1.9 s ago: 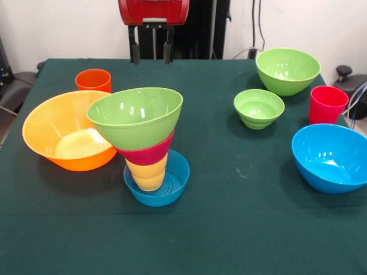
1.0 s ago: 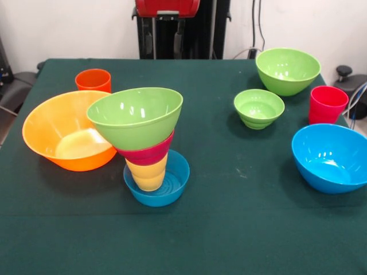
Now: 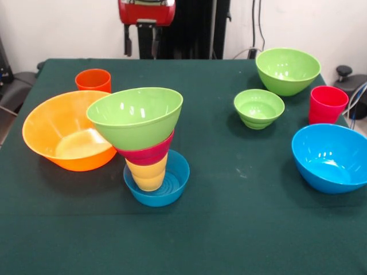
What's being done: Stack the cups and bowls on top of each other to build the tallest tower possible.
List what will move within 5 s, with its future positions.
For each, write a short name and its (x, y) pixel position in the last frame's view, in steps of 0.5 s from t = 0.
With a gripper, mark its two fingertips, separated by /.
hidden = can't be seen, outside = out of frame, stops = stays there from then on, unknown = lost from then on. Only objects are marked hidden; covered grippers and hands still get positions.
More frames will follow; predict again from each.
gripper: (150, 59)/(130, 59) (142, 66)/(124, 66) (138, 68)/(122, 68) (123, 78)/(106, 77) (111, 86)/(92, 85) (113, 92)/(94, 92) (121, 99)/(103, 100) (128, 104)/(110, 105) (128, 105)/(110, 107) (129, 106)/(112, 108) (130, 111)/(116, 113)

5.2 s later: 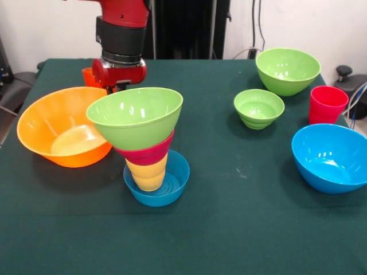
large orange bowl: (69, 127) (69, 126) (54, 115) (39, 100) (38, 86) (46, 67) (53, 41) (58, 18) (86, 18) (122, 42) (128, 58)
gripper: (117, 112)/(116, 112) (115, 110)/(115, 110) (101, 102)/(101, 102) (86, 86)/(86, 86) (87, 75)/(87, 75) (99, 55)/(99, 55) (107, 22)/(107, 22) (113, 2)/(113, 2) outside (189, 30)/(189, 30) (190, 54)/(190, 54)

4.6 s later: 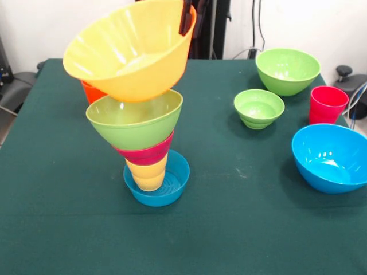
large orange bowl: (131, 49) (126, 61) (118, 65) (104, 58) (87, 52) (85, 55) (102, 54) (108, 55) (112, 57) (113, 59) (120, 60)
gripper: (192, 36)/(192, 36) (190, 56)/(190, 56) (181, 55)/(181, 55) (170, 50)/(170, 50) (151, 47)/(151, 47) (149, 50)/(149, 50) (162, 49)/(162, 49) (172, 49)/(172, 49) (168, 55)/(168, 55) (167, 58)/(167, 58) (175, 58)/(175, 58)

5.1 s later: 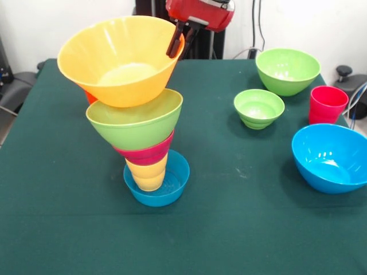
large orange bowl: (122, 60) (118, 61) (116, 59) (118, 62) (125, 68) (129, 71) (127, 76) (124, 80) (125, 80) (130, 81) (126, 83)
gripper: (176, 58)/(176, 58) (176, 59)/(176, 59) (174, 57)/(174, 57) (175, 60)/(175, 60) (181, 67)/(181, 67) (184, 72)/(184, 72) (184, 77)/(184, 77) (181, 79)/(181, 79) (182, 79)/(182, 79) (188, 79)/(188, 79) (203, 84)/(180, 77)

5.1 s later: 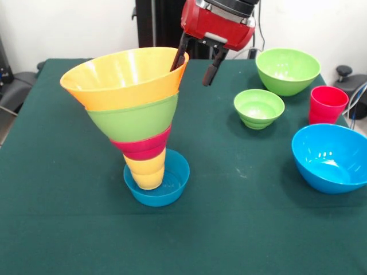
large orange bowl: (126, 84) (137, 84) (153, 84) (150, 84) (134, 82) (124, 82) (129, 84) (134, 84) (136, 85) (133, 85) (120, 86)
large green bowl: (134, 115) (139, 108) (147, 103) (144, 102) (133, 102) (126, 104) (129, 106) (132, 107) (134, 108) (132, 109) (123, 111)
small pink bowl: (141, 142) (141, 135) (142, 129) (141, 128) (132, 129) (126, 131) (130, 132) (132, 133) (134, 134) (133, 135) (127, 138)
yellow cup: (146, 167) (143, 163) (141, 160) (139, 159) (134, 159) (131, 160) (134, 162) (135, 163) (136, 163) (135, 164) (133, 166)
shallow blue bowl: (157, 178) (149, 177) (137, 176) (137, 175) (136, 175) (136, 175) (137, 177) stops
gripper: (203, 84)/(180, 77) (201, 83)/(178, 76) (197, 81)/(175, 73) (192, 80)/(169, 72) (164, 83)/(140, 74) (152, 86)/(128, 77) (163, 93)/(138, 85) (171, 99)/(146, 92) (177, 101)/(151, 94) (174, 104)/(148, 97) (162, 113)/(136, 107)

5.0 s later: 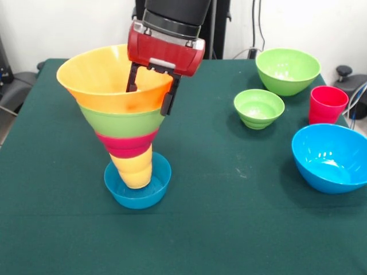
large orange bowl: (120, 86) (121, 88) (123, 89) (125, 90) (126, 91) (126, 91) (124, 92) (126, 101) (123, 103) stops
large green bowl: (123, 111) (125, 115) (126, 116) (129, 117) (129, 118) (130, 119) (129, 120) (130, 127) stops
small pink bowl: (127, 138) (128, 141) (129, 142) (132, 143) (132, 144) (132, 144) (132, 145) (132, 150) stops
gripper: (162, 113)/(136, 107) (167, 122)/(140, 117) (170, 124)/(143, 118) (175, 126)/(148, 121) (178, 128)/(151, 124) (178, 129)/(152, 124) (178, 130)/(151, 125) (187, 140)/(158, 136) (185, 144)/(156, 140) stops

